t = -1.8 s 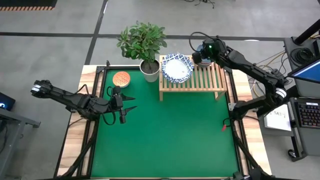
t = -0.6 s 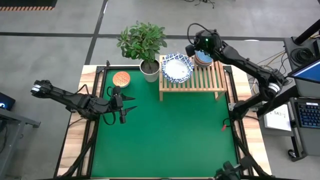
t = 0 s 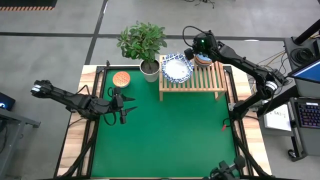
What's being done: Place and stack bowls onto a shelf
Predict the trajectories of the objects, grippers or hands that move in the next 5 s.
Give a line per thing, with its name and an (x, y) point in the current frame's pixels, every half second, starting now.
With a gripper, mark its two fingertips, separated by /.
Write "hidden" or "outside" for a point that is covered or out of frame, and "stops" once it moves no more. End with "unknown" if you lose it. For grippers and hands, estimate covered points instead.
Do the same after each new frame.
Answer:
blue bowl: (203, 53) (204, 53) (206, 53) (206, 54) (207, 58) (208, 60) stops
stack of orange-rimmed bowls: (203, 58) (203, 58) (203, 58) (203, 58) (205, 62) (206, 63) stops
robot's left gripper: (136, 100)/(137, 106) (136, 100)/(137, 106) (136, 100)/(137, 106) (136, 100)/(137, 106) (136, 100)/(137, 106) (136, 100)/(137, 106) (136, 101)/(137, 108) (136, 100)/(137, 106) (126, 96)/(129, 101) (126, 89)/(128, 94) (125, 83)/(127, 87)
robot's right gripper: (193, 44)/(193, 44) (193, 42)/(193, 42) (206, 37)/(206, 37) (201, 41)/(201, 41) (201, 48)/(201, 48) (199, 45)/(199, 45) (200, 54)/(200, 54) (202, 60)/(202, 60) (196, 87)/(196, 87) (198, 116)/(198, 116) (196, 122)/(196, 122)

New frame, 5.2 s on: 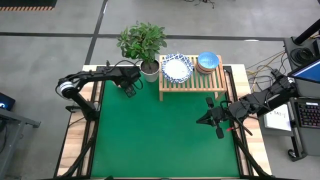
orange patterned bowl: (122, 80) (121, 80) (125, 88) (137, 104) (152, 104) (175, 84) (191, 71) (194, 60) (199, 55) (203, 53) (203, 53)
robot's left gripper: (126, 84)/(129, 88) (126, 85)/(127, 88) (128, 90)/(128, 91) (133, 115)/(133, 115) (153, 120)/(152, 120) (174, 96)/(174, 96) (189, 83)/(189, 84) (195, 71)/(195, 71) (203, 63)/(203, 63) (204, 62)/(204, 63) (205, 64)/(205, 64)
robot's right gripper: (196, 122)/(196, 122) (196, 122)/(196, 122) (195, 123)/(195, 123) (195, 125)/(195, 125) (197, 132)/(197, 132) (205, 134)/(205, 134) (211, 142)/(211, 142) (212, 145)/(212, 145) stops

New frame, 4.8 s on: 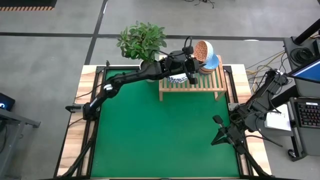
orange patterned bowl: (203, 53) (203, 55) (203, 54) (202, 54) (203, 55) (203, 61) stops
robot's left gripper: (205, 62)/(205, 63) (205, 65)/(205, 65) (205, 64)/(205, 65) (204, 64)/(204, 64) (204, 64)/(205, 65) (204, 63)/(205, 66) (205, 62)/(205, 65) (193, 62)/(194, 65) (170, 81)/(170, 83) (156, 92)/(156, 93) (150, 93)/(150, 95)
robot's right gripper: (212, 145)/(212, 145) (212, 145)/(212, 145) (212, 145)/(212, 145) (211, 144)/(211, 144) (211, 144)/(211, 144) (211, 144)/(211, 144) (211, 144)/(211, 144) (202, 118)/(202, 118) (199, 87)/(199, 87) (199, 76)/(200, 74) (199, 70)/(201, 66)

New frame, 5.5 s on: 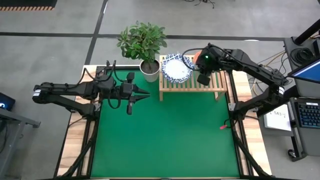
robot's left gripper: (150, 94)/(150, 95) (150, 94)/(150, 96) (150, 94)/(150, 96) (150, 94)/(150, 95) (137, 95)/(137, 96) (126, 99)/(126, 100) (118, 95)/(118, 96) (122, 99)/(122, 101) (125, 104)/(125, 105) stops
robot's right gripper: (199, 69)/(200, 66) (203, 67)/(203, 66) (204, 67)/(204, 67) (203, 67)/(204, 65) (208, 67)/(209, 64) (209, 80)/(210, 78) (208, 93)/(208, 90) (207, 101)/(207, 99) (203, 107)/(202, 105) (201, 106)/(201, 104) (200, 97)/(201, 95)

